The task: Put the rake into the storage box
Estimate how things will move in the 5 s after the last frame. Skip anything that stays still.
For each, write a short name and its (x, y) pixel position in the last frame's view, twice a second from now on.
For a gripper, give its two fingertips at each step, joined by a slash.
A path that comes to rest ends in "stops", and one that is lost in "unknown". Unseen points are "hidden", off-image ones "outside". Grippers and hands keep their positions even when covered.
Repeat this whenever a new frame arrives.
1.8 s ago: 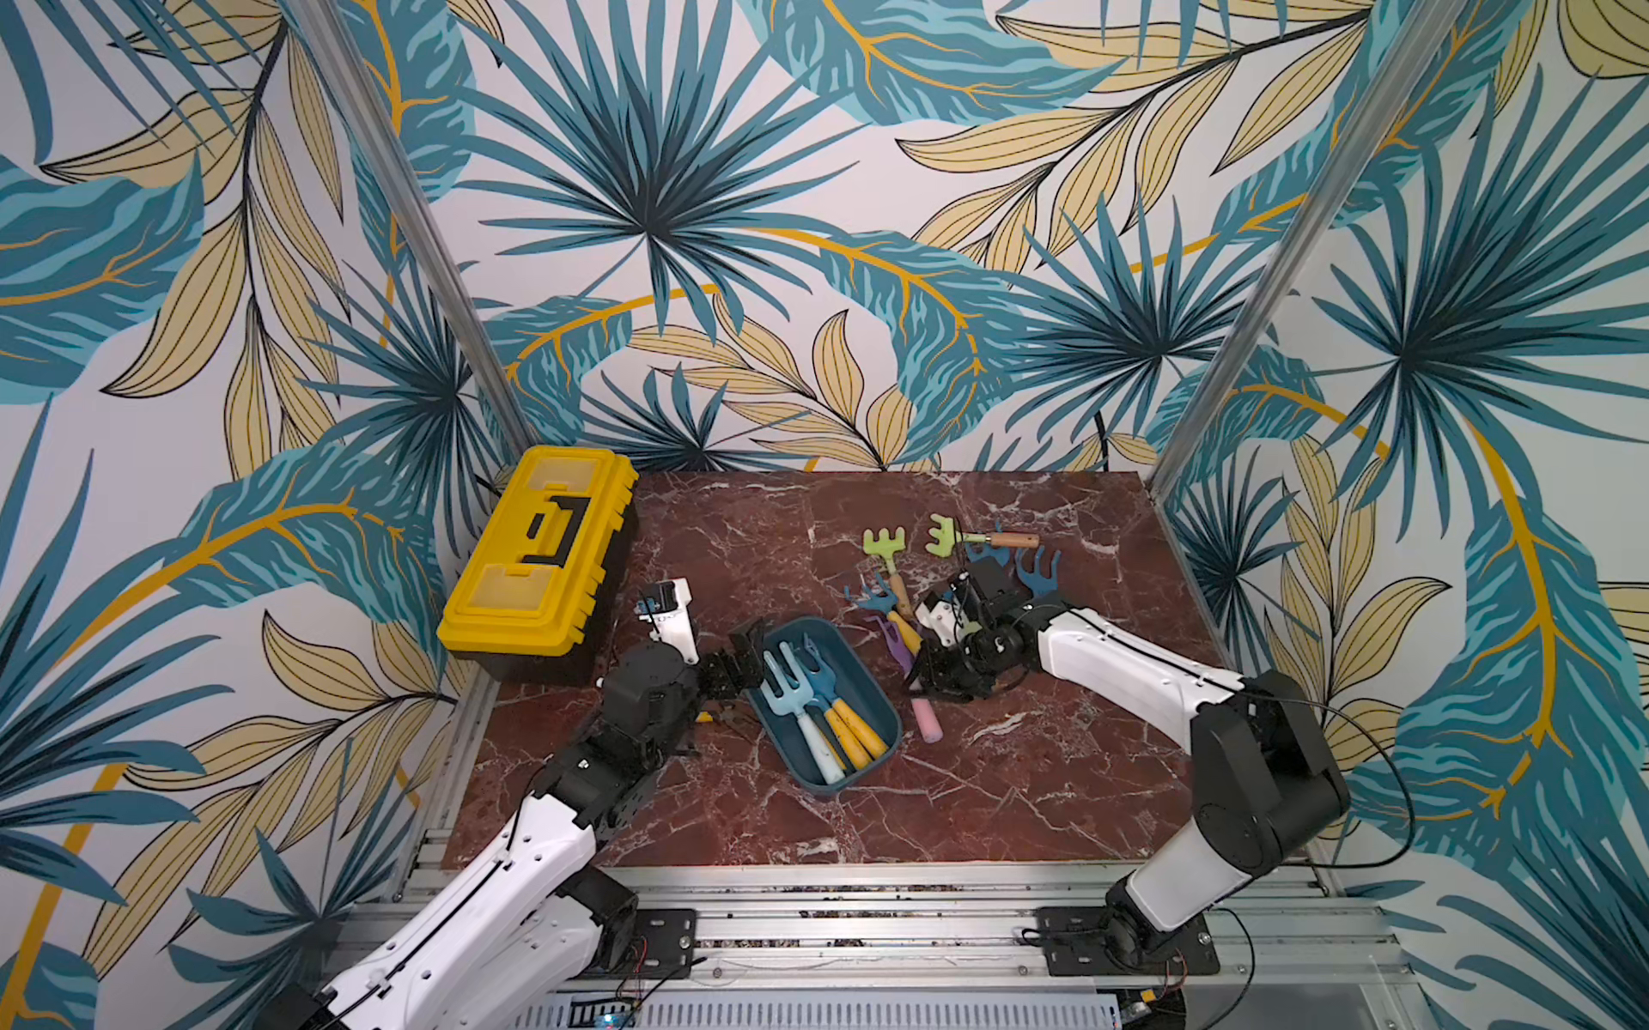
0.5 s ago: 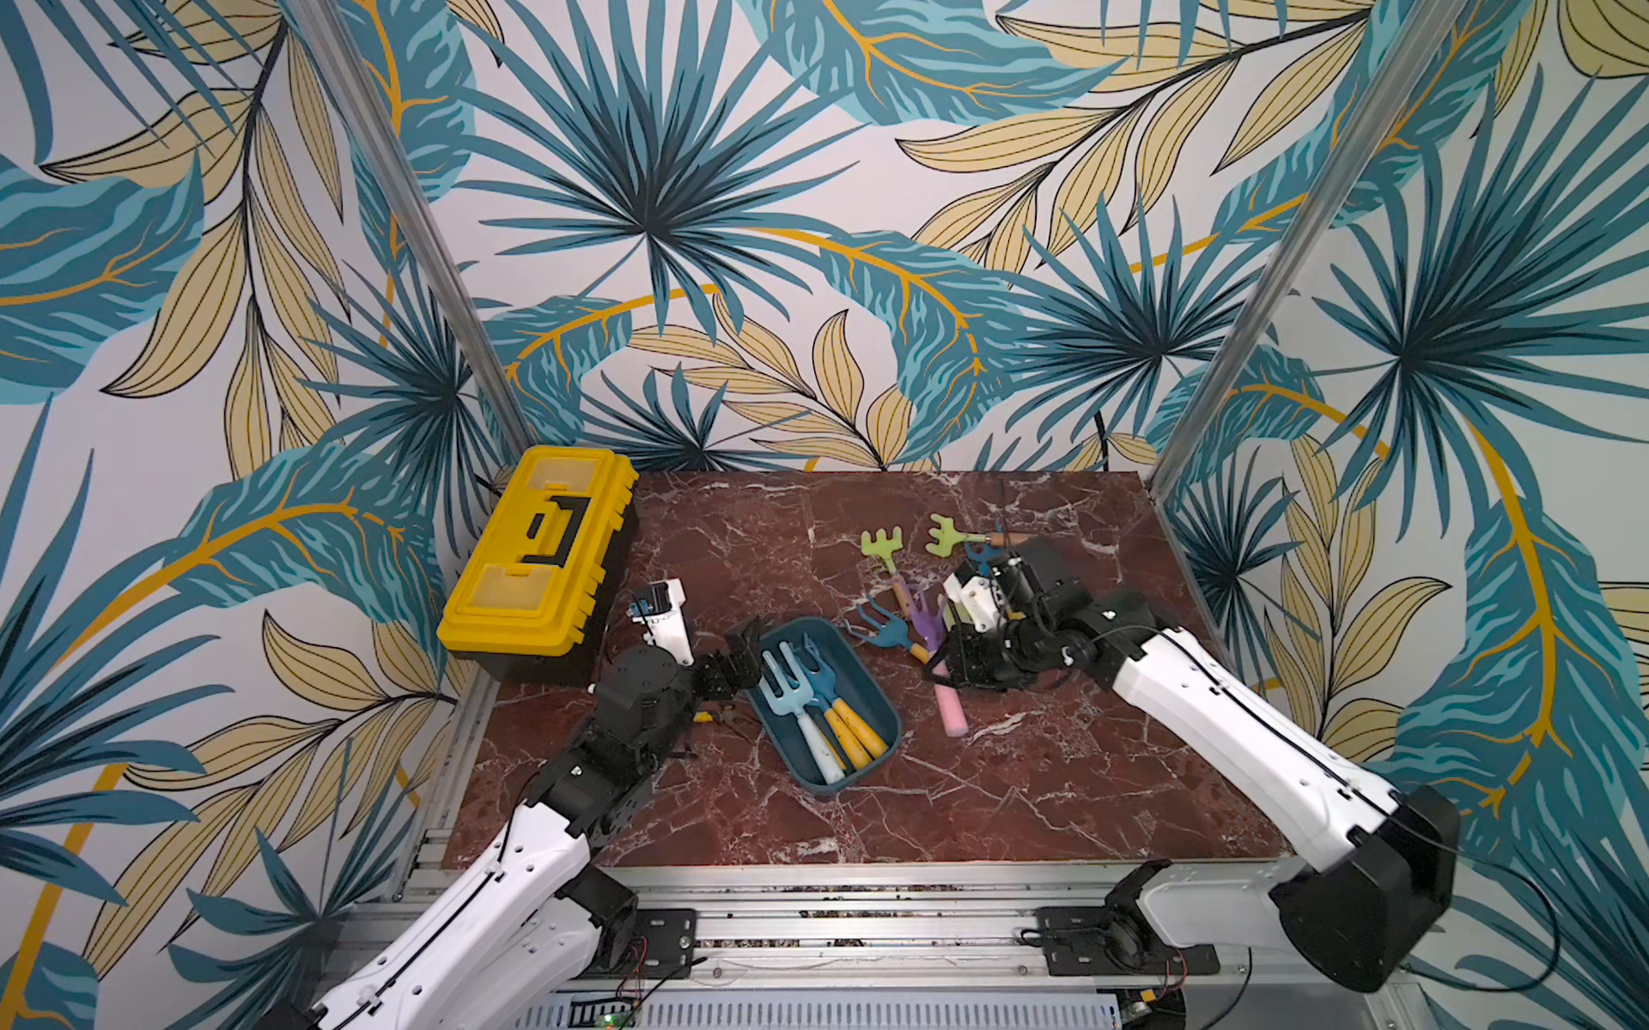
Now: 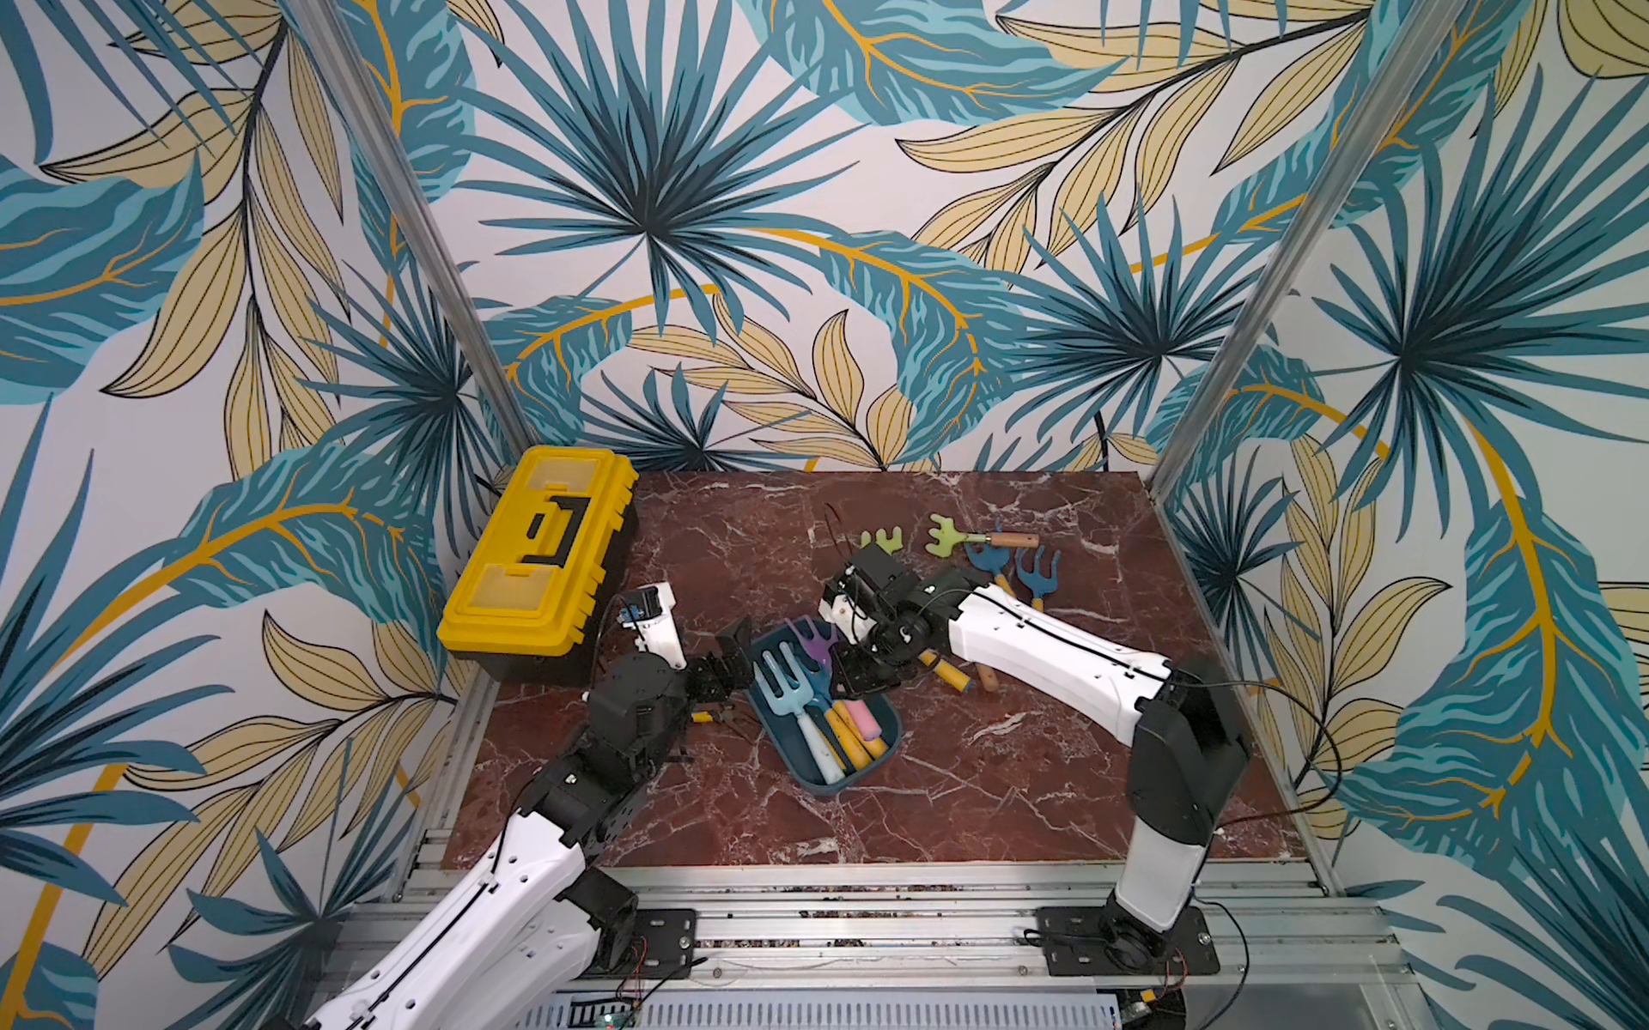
teal storage box: (822, 703) (822, 703) (822, 703) (822, 703) (822, 703) (809, 711) (788, 724) stops
purple fork with pink handle: (840, 682) (835, 693) (827, 706) (824, 708) (824, 708) (812, 713) (796, 724) stops
pale blue fork: (804, 713) (804, 713) (804, 713) (804, 713) (804, 713) (786, 726) (768, 734) stops
robot's left gripper: (683, 628)/(748, 620) (682, 628)/(747, 620) (682, 627)/(747, 619) (684, 630)/(749, 622) (693, 634)/(758, 626) (699, 638)/(763, 630) (718, 645)/(779, 632) (831, 630)/(887, 606) (906, 654)/(957, 616) (913, 637)/(958, 604) (895, 658)/(933, 633)
robot's right gripper: (833, 694)/(846, 690) (830, 702)/(843, 698) (821, 720)/(834, 714) (813, 712)/(842, 699) (860, 678)/(893, 670) (834, 716)/(867, 712) (859, 688)/(900, 687) (978, 632)/(1038, 645) (1022, 635)/(1089, 650) stops

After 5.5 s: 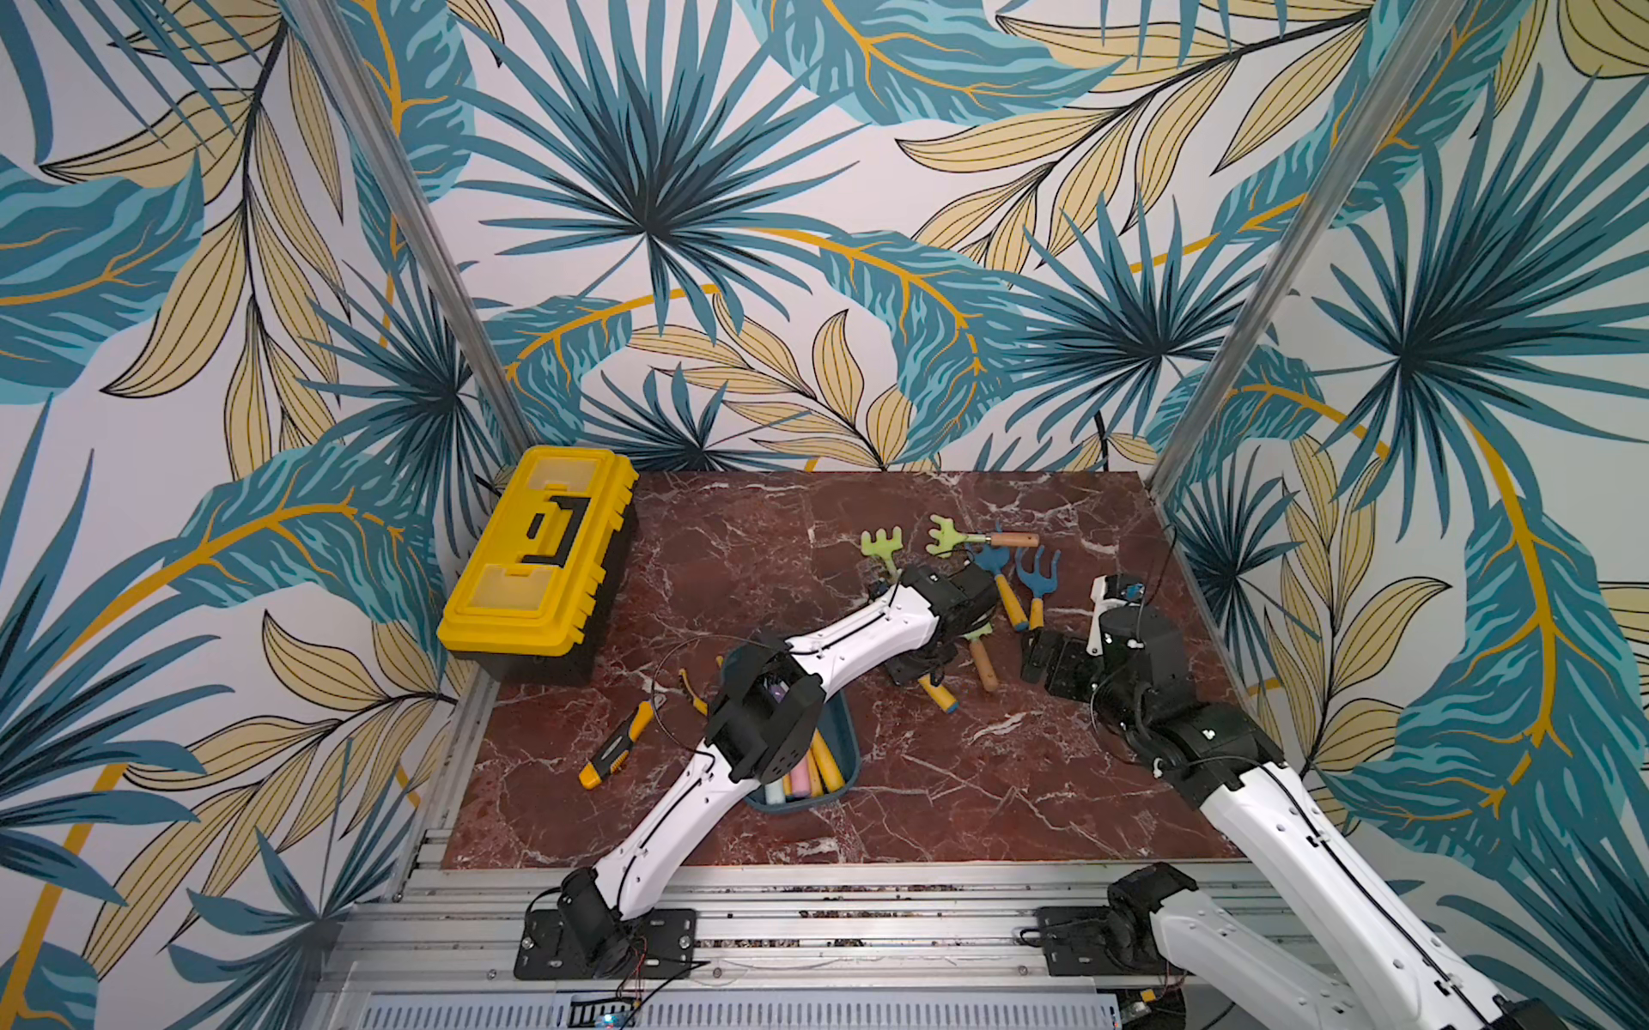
blue rake with yellow handle: (917, 672) (914, 681) (911, 685) (910, 690) (912, 690) (911, 689) (905, 681) (884, 665) (823, 705) (785, 734) (772, 745)
robot's left gripper: (893, 678)/(921, 663) (896, 691)/(916, 682) (907, 663)/(922, 659) (900, 657)/(934, 652) (893, 687)/(932, 679) (896, 691)/(917, 687) (895, 684)/(908, 682) (887, 642)/(902, 640) (813, 697)/(828, 695) (779, 724)/(794, 721) (767, 736)/(782, 733)

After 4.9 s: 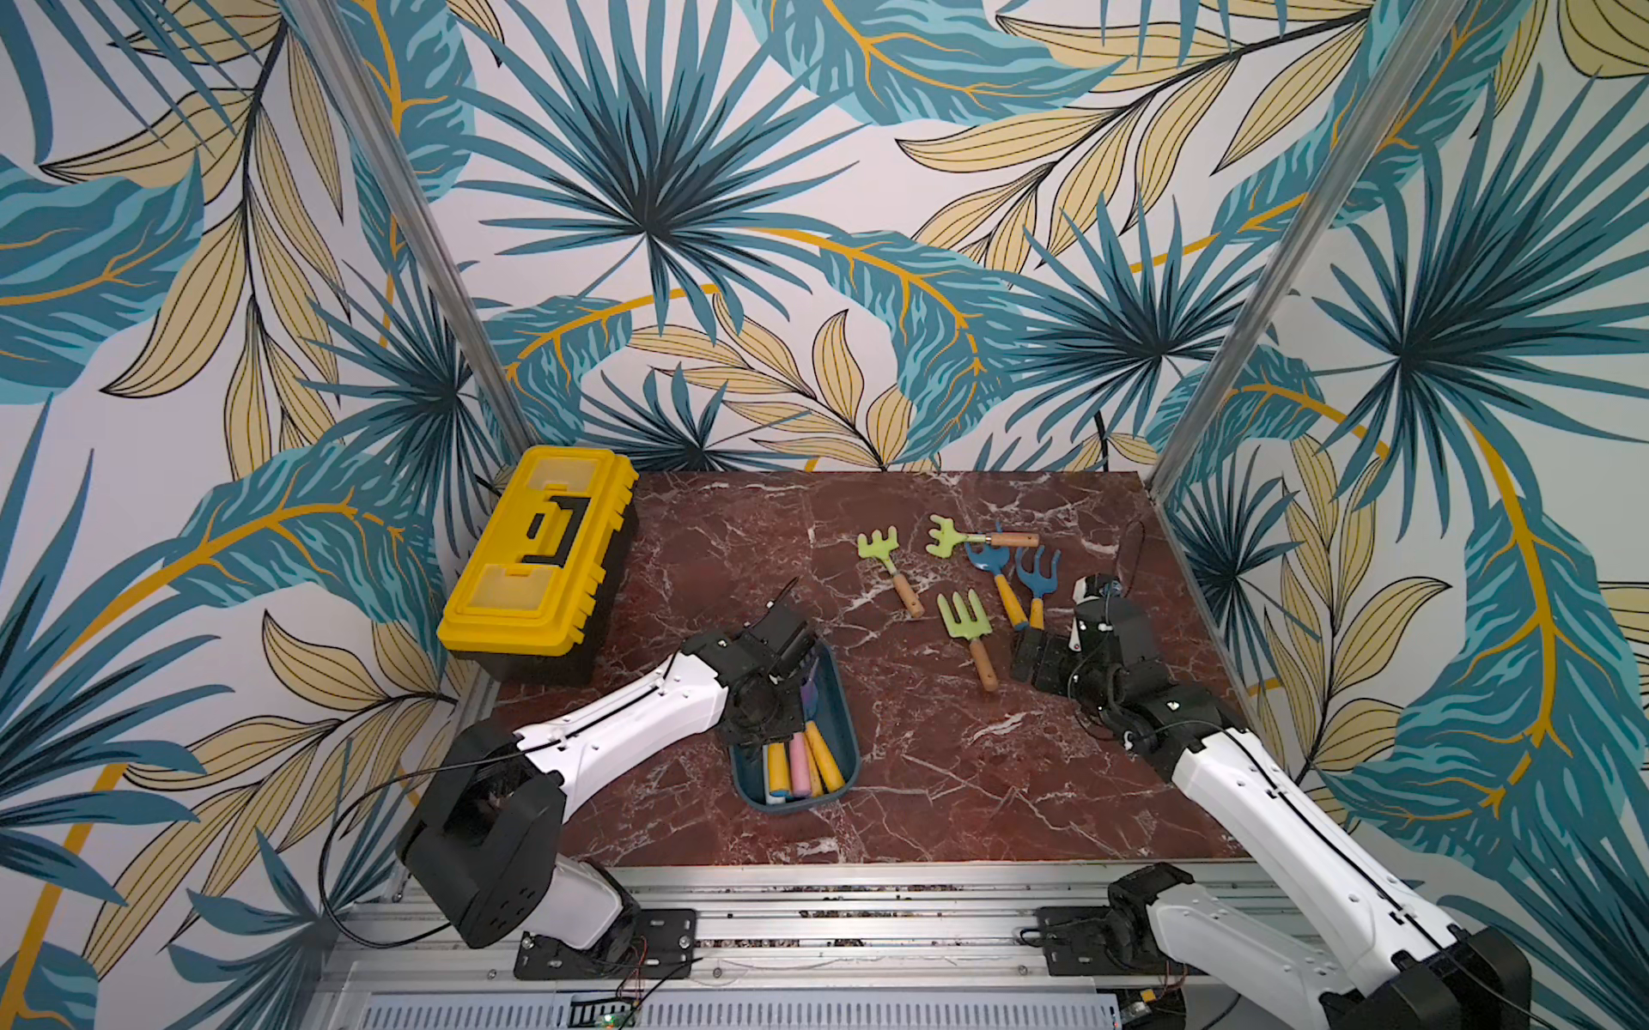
green fork with wooden handle: (974, 641) (974, 641) (974, 641) (974, 641) (974, 641) (974, 641) (974, 641) (962, 647) (917, 637) (835, 677) (804, 706)
robot's left gripper: (770, 734)/(785, 731) (760, 740)/(774, 737) (751, 741)/(778, 735) (728, 705)/(797, 692) (732, 660)/(799, 652) (712, 647)/(780, 645) (697, 634)/(767, 632) (698, 635)/(768, 632) (696, 635)/(766, 631) (674, 643)/(738, 625) (671, 653)/(731, 630)
robot's right gripper: (1015, 641)/(1081, 657) (1013, 642)/(1079, 658) (1010, 644)/(1075, 659) (989, 650)/(1052, 663) (965, 650)/(1014, 656) (959, 644)/(1003, 645) (957, 654)/(988, 652) (957, 667)/(972, 666) (920, 656)/(935, 655) (835, 707)/(851, 705) (800, 730)/(816, 727)

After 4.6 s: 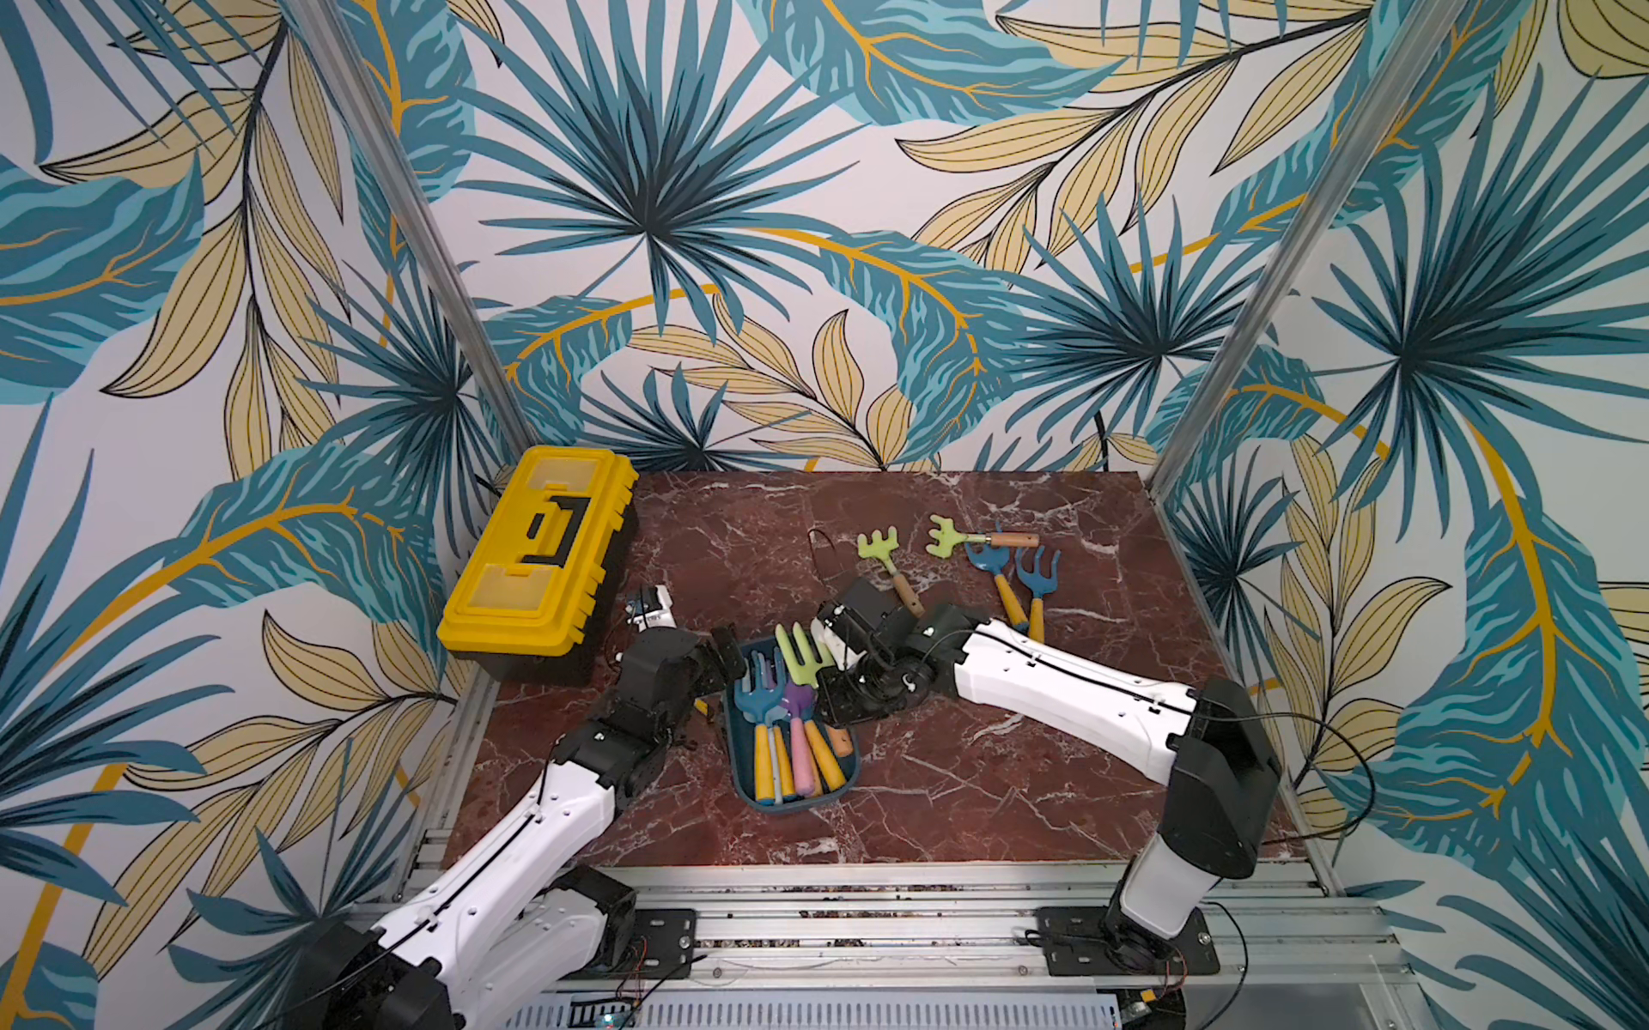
green fork with wooden handle: (817, 688) (801, 711) stops
green rake with wooden handle: (894, 572) (894, 572) (894, 572) (894, 572) (894, 572) (894, 572) (894, 572) (893, 575) (891, 585) (869, 623) (842, 662)
robot's left gripper: (670, 647)/(733, 627) (671, 652)/(730, 629) (676, 650)/(734, 628) (697, 649)/(753, 632) (722, 629)/(777, 612) (708, 628)/(764, 613) (707, 628)/(764, 613) (704, 627)/(761, 612) (696, 626)/(753, 609) (685, 630)/(743, 611) (676, 631)/(735, 611)
robot's right gripper: (818, 716)/(833, 713) (799, 733)/(814, 730) (790, 739)/(827, 730) (851, 632)/(901, 629) (876, 580)/(924, 580) (869, 573)/(907, 570) (877, 580)/(907, 577) (885, 583)/(902, 581) (886, 595)/(899, 593) (871, 618)/(886, 616) (826, 687)/(842, 684)

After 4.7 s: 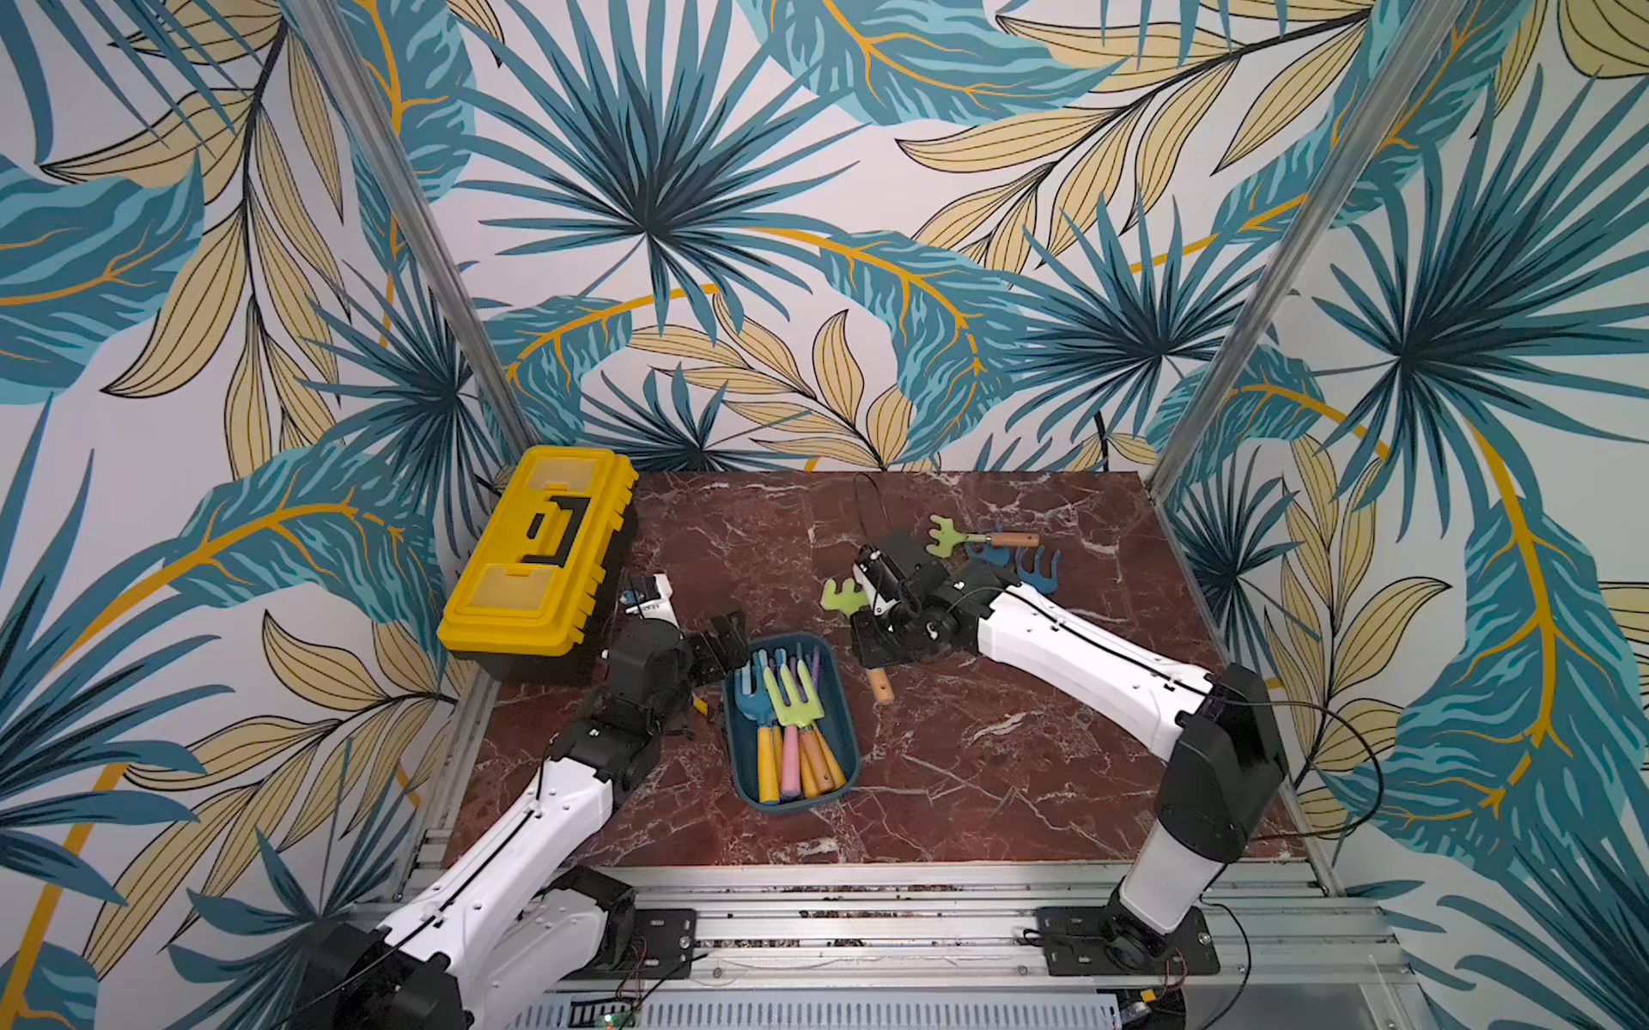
green rake with wooden handle: (861, 639) (830, 678) (800, 718) (792, 731) (787, 735) stops
robot's left gripper: (682, 633)/(740, 613) (674, 631)/(733, 610) (668, 630)/(727, 608) (666, 629)/(725, 607) (666, 629)/(725, 608) (688, 637)/(745, 618) (775, 610)/(831, 600) (807, 619)/(864, 614) (759, 621)/(821, 622) (746, 618)/(809, 618) (745, 620)/(808, 619)
robot's right gripper: (856, 650)/(871, 647) (806, 703)/(822, 700) (779, 729)/(796, 726) (764, 732)/(781, 728) (759, 733)/(785, 729) (776, 702)/(815, 695) (897, 614)/(962, 617) (1012, 590)/(1073, 612) (1027, 605)/(1059, 620) (1026, 605)/(1053, 620) (1032, 623)/(1045, 629)

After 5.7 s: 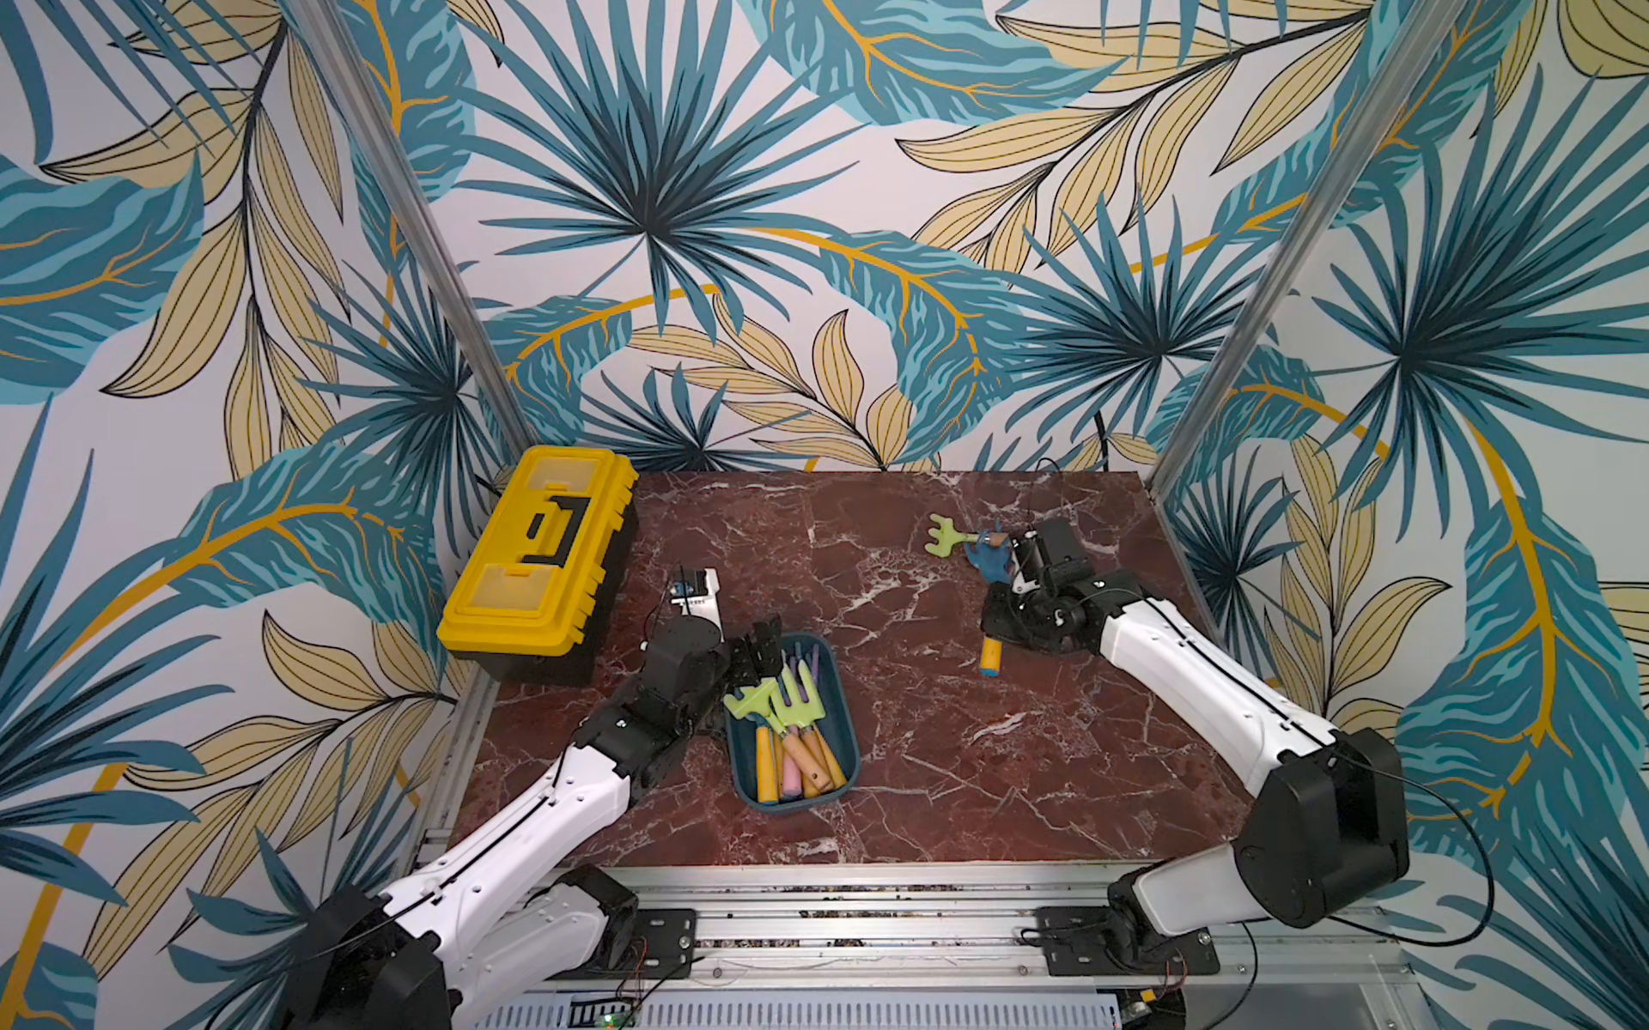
blue fork with yellow handle: (995, 610) (882, 662) (807, 711) stops
blue rake with yellow handle: (1005, 590) hidden (1005, 590) (1005, 590) (1005, 590) (1005, 590) (1005, 590) (999, 592) (995, 615) (980, 650) (944, 679)
green rake with wooden handle: (979, 538) (979, 538) (979, 538) (979, 538) (979, 538) (979, 538) (979, 538) (977, 538) (979, 561) (959, 589) (949, 599)
robot's left gripper: (713, 626)/(777, 619) (696, 625)/(760, 612) (692, 624)/(756, 610) (694, 624)/(757, 611) (720, 635)/(780, 626) (744, 638)/(803, 632) (739, 636)/(799, 631) (736, 631)/(797, 627) (732, 624)/(793, 620) stops
robot's right gripper: (984, 621)/(999, 626) (833, 684)/(848, 682) (801, 718)/(815, 715) (798, 729)/(820, 725) (824, 674)/(867, 671) (933, 592)/(995, 603) (972, 582)/(1017, 593) (979, 591)/(1006, 594) (989, 623)/(1003, 624) (976, 666)/(991, 668) (954, 690)/(969, 693)

